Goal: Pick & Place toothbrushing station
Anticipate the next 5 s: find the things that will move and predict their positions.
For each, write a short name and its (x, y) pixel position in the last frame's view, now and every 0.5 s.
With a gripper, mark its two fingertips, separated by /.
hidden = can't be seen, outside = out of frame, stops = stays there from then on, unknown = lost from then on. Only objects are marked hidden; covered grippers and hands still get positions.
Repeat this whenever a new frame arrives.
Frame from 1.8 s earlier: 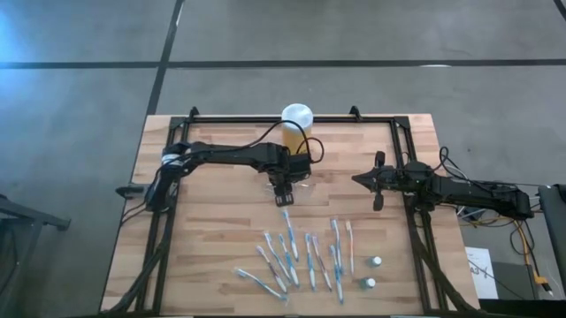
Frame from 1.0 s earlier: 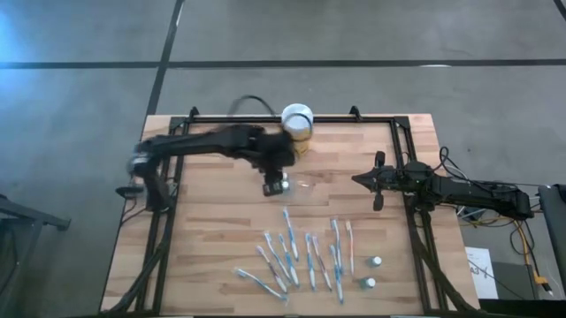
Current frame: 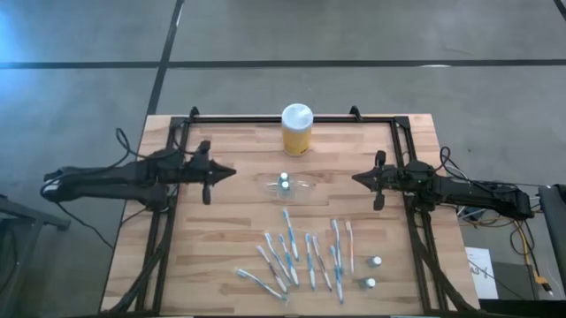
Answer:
robot's left gripper: (234, 169)/(234, 169) (232, 172)/(232, 172) (228, 173)/(228, 173) (228, 173)/(228, 174) (229, 177)/(229, 178) (229, 181)/(229, 182) stops
robot's right gripper: (351, 177)/(351, 177) (352, 176)/(352, 175) (354, 176)/(354, 176) (364, 180)/(364, 180) (379, 209)/(380, 209) (374, 248)/(380, 243) (373, 260)/(385, 253) (374, 266)/(385, 259) (373, 265)/(384, 259) stops

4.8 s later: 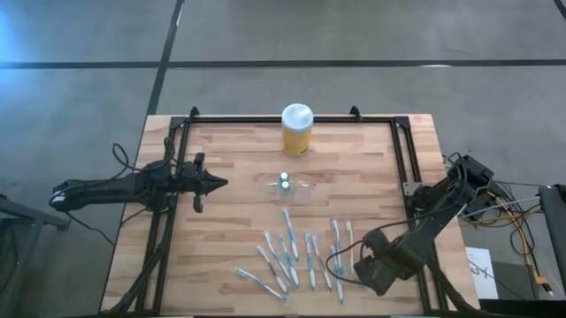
small teal bottle with white cap: hidden hidden hidden hidden hidden (329, 207) (321, 189) (314, 179) hidden hidden hidden
robot's right gripper: (372, 265)/(383, 259) (373, 265)/(380, 261) (376, 262)/(380, 259) (369, 250)/(372, 246) (346, 230)/(348, 226) (335, 208)/(337, 203) (328, 188)/(331, 184) (316, 177)/(319, 174) (297, 171)/(300, 167) stops

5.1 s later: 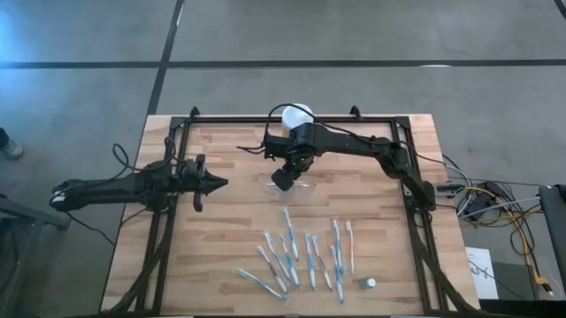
robot's right gripper: (294, 173)/(297, 170) (293, 174)/(297, 171) (292, 176)/(296, 173) (292, 175)/(297, 172) (292, 177)/(296, 174) (286, 176)/(292, 171) (290, 170)/(295, 165) (326, 177)/(330, 170) (347, 196)/(350, 190) (339, 200)/(339, 200) (346, 200)/(346, 200)

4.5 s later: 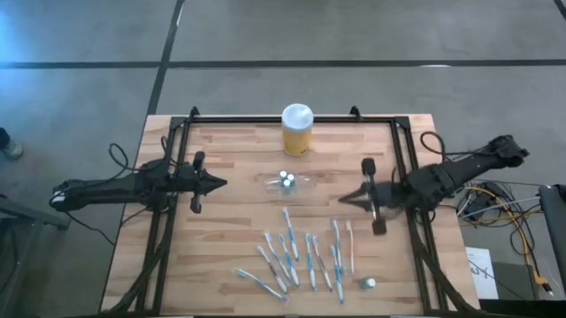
robot's right gripper: (339, 200)/(339, 200) (346, 200)/(346, 200) (350, 200)/(350, 200) (349, 204)/(349, 203) (345, 197)/(345, 197) (339, 221)/(339, 221) (353, 252)/(354, 250) (366, 284)/(376, 278) stops

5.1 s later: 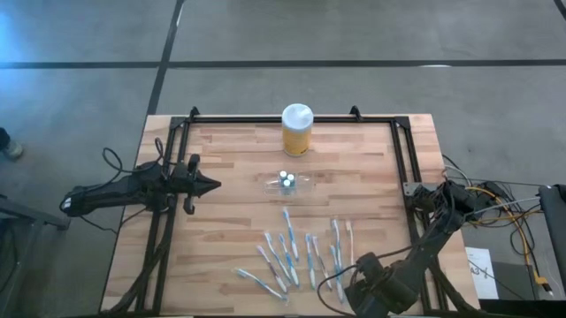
small teal bottle with white cap: hidden hidden hidden hidden hidden (317, 196) (311, 182) (302, 160) (302, 170) stops
robot's right gripper: (367, 288)/(378, 282) (365, 287)/(376, 281) (365, 287)/(373, 283) (366, 287)/(371, 284) (349, 267)/(353, 263) (324, 216)/(327, 212) (309, 182)/(310, 178) (307, 164)/(307, 159) (308, 171)/(308, 166) (312, 171)/(309, 166) (307, 174)/(303, 170)

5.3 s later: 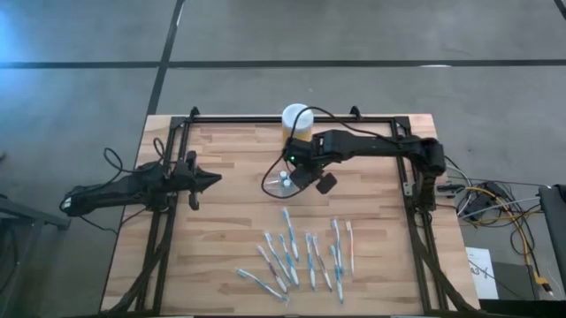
robot's left gripper: (222, 177)/(222, 178) (222, 178)/(222, 180) (222, 178)/(222, 180) (222, 178)/(222, 180) (222, 179)/(223, 180) (223, 179)/(223, 181) (223, 179)/(223, 181) (223, 180)/(223, 181) (226, 184)/(226, 184) (238, 186)/(238, 186) (250, 183)/(250, 183)
robot's right gripper: (302, 176)/(298, 172) (301, 178)/(297, 175) (301, 176)/(297, 172) (300, 177)/(297, 174) (301, 176)/(297, 173) (302, 177)/(297, 175) (299, 178)/(293, 174) (299, 175)/(295, 170) (310, 151)/(310, 151) (324, 168)/(324, 168) (334, 172)/(334, 171)

